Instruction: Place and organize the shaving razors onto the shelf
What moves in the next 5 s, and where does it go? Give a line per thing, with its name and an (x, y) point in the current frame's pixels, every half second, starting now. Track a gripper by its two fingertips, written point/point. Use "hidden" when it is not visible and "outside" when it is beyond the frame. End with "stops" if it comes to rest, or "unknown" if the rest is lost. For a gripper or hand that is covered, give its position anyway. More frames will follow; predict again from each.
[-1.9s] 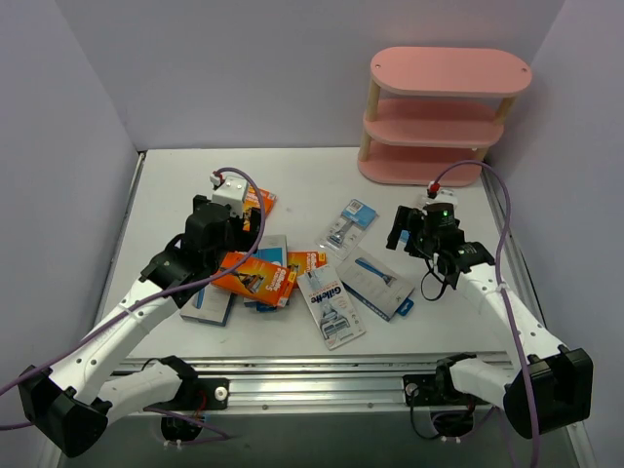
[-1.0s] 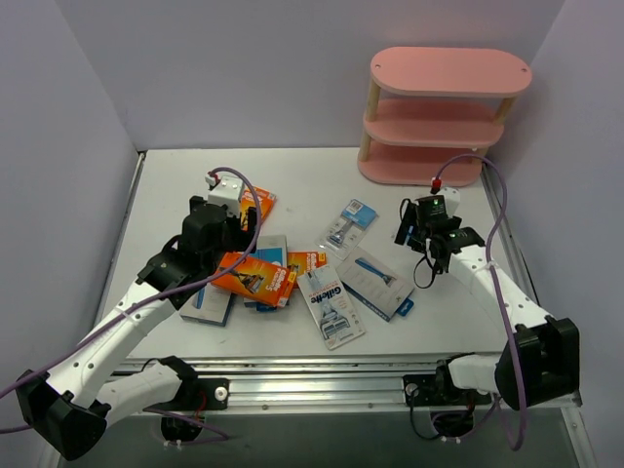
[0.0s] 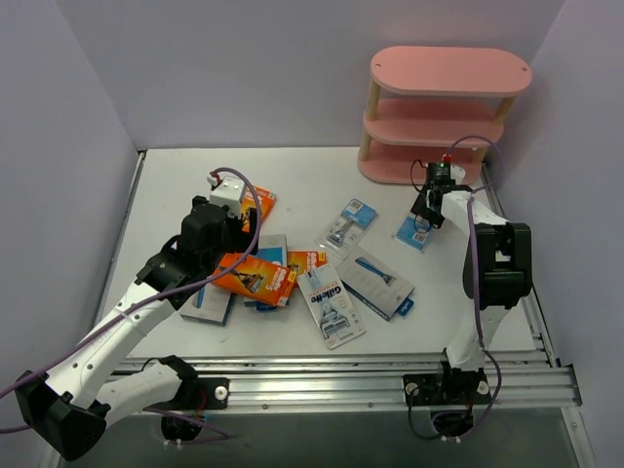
clear razor blister pack with blue top: (422, 220) (422, 220) (415, 221) (375, 247) (341, 271) (328, 276) (325, 271) (323, 267) (323, 261) (319, 256) (316, 257)
robot's left gripper: (222, 220)/(257, 228) (224, 221)/(260, 230) (226, 221)/(261, 230) (238, 225)/(272, 235) (270, 235)/(297, 243) (291, 238)/(313, 244) (294, 236)/(308, 238) (302, 239)/(313, 241) (303, 240)/(314, 242) (311, 246)/(314, 246) (311, 249)/(312, 250)
robot's right gripper: (419, 215)/(427, 219) (420, 220)/(422, 221) (421, 221)/(423, 222) (372, 244)/(374, 244) (335, 262)/(337, 262) (323, 269)/(325, 268) (317, 270)/(319, 269) (323, 264)/(325, 264) (324, 259)/(326, 259) (321, 252)/(323, 252) (315, 251)/(330, 252)

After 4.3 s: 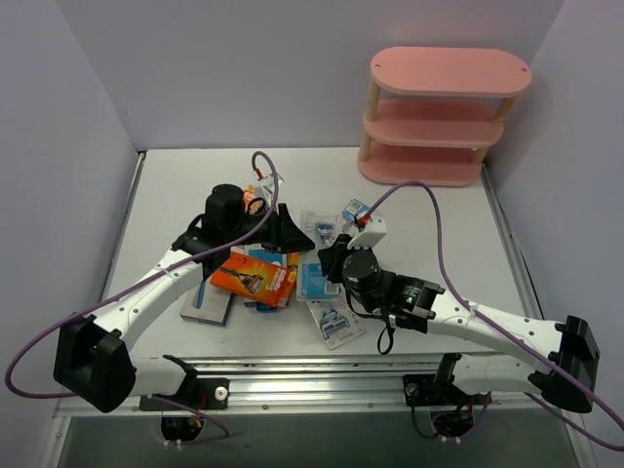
clear razor blister pack with blue top: (320, 255) (317, 256) (314, 257) (311, 258) (310, 275) (312, 290) (314, 303) (315, 308) (316, 309) (322, 307) (324, 307)
robot's left gripper: (307, 243)/(315, 245) (313, 247)/(314, 247) (307, 248)/(309, 249) (305, 250)/(307, 251) (305, 265)/(307, 265) (319, 285)/(321, 286) (322, 291)/(323, 292) (326, 297)/(327, 298) (327, 298)/(329, 299) (331, 295)/(333, 296) (339, 287)/(347, 289)
robot's right gripper: (320, 252)/(323, 252) (320, 253)/(324, 253) (324, 248)/(341, 249) (330, 258)/(340, 253) (325, 292)/(339, 270) (329, 302)/(337, 275) (333, 310)/(336, 283) (332, 310)/(334, 287) (334, 310)/(334, 293) (331, 312)/(331, 299) (325, 312)/(325, 312)

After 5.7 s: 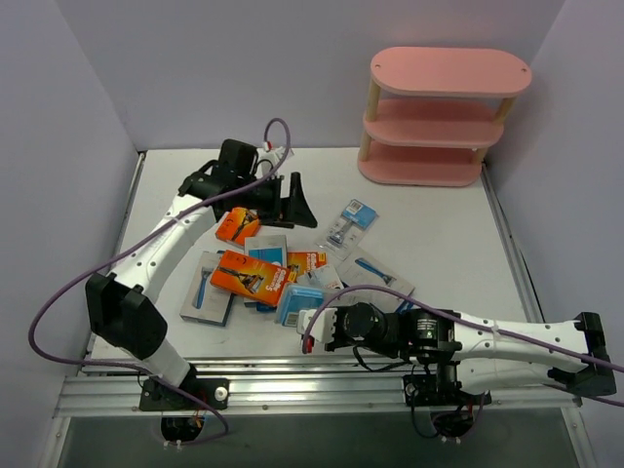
clear razor blister pack with blue top: (325, 311) (335, 258) (345, 253) (338, 257) (333, 257) stops
robot's left gripper: (296, 226)/(318, 224) (249, 206)/(278, 207) (245, 224)/(276, 228) stops
robot's right gripper: (324, 315)/(324, 314) (338, 266)/(338, 265) (340, 254)/(341, 254) (337, 256)/(345, 252) (342, 259)/(351, 254) (345, 266)/(357, 260) (341, 262)/(354, 255) (342, 265)/(356, 257) (339, 270)/(353, 261) (339, 266)/(350, 259) (340, 265)/(350, 259)

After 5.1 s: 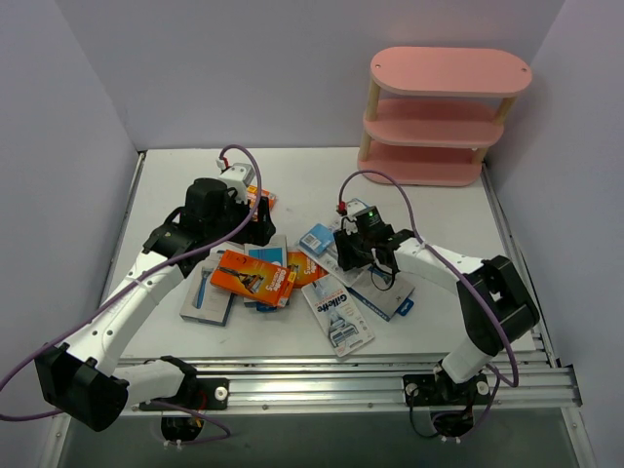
clear razor blister pack with blue top: (331, 254) (338, 252) (341, 251) (339, 252) (337, 252) (337, 251) (337, 251) (337, 250) (337, 247) (336, 217) (355, 166)
robot's right gripper: (341, 262)/(352, 258) (347, 261)/(358, 259) (350, 259)/(361, 259) (347, 260)/(362, 258) (343, 263)/(359, 258) (342, 268)/(358, 262) (344, 268)/(357, 262) (345, 267)/(357, 262) (343, 262)/(356, 258) (341, 234)/(354, 230) (364, 156)/(379, 154)

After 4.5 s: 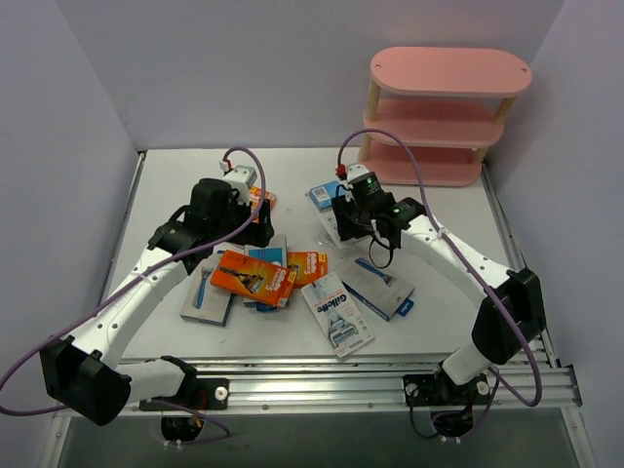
clear razor blister pack with blue top: (336, 214) (357, 162) (375, 115) (377, 100) (373, 98) (389, 83) (412, 73) (433, 72) (454, 75) (471, 71) (485, 70)
robot's left gripper: (242, 225)/(274, 232) (242, 225)/(273, 232) (244, 226)/(275, 233) (247, 229)/(278, 235) (249, 229)/(279, 236) (249, 229)/(279, 236) (251, 231)/(281, 238) stops
robot's right gripper: (341, 230)/(355, 226) (366, 153)/(381, 152) (380, 131)/(395, 130) (385, 108)/(400, 108) (382, 106)/(396, 105) (391, 98)/(405, 98) (418, 76)/(434, 77) (430, 82)/(446, 82) (454, 87)/(470, 88) (468, 82)/(483, 84) (484, 80)/(499, 84)

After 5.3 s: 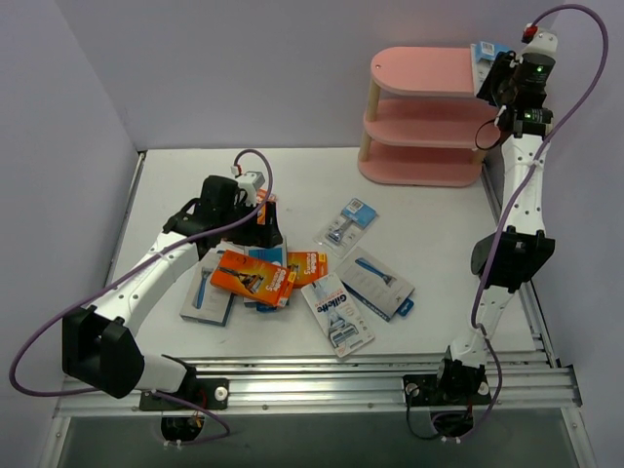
robot's right gripper: (489, 80)/(504, 84) (493, 77)/(508, 82) (502, 75)/(522, 82) (506, 75)/(527, 84) (514, 65)/(537, 73) (505, 82)/(524, 92) (503, 100)/(509, 111) (502, 96)/(506, 108) (494, 101)/(498, 115) (496, 94)/(498, 108) (497, 89)/(498, 99)

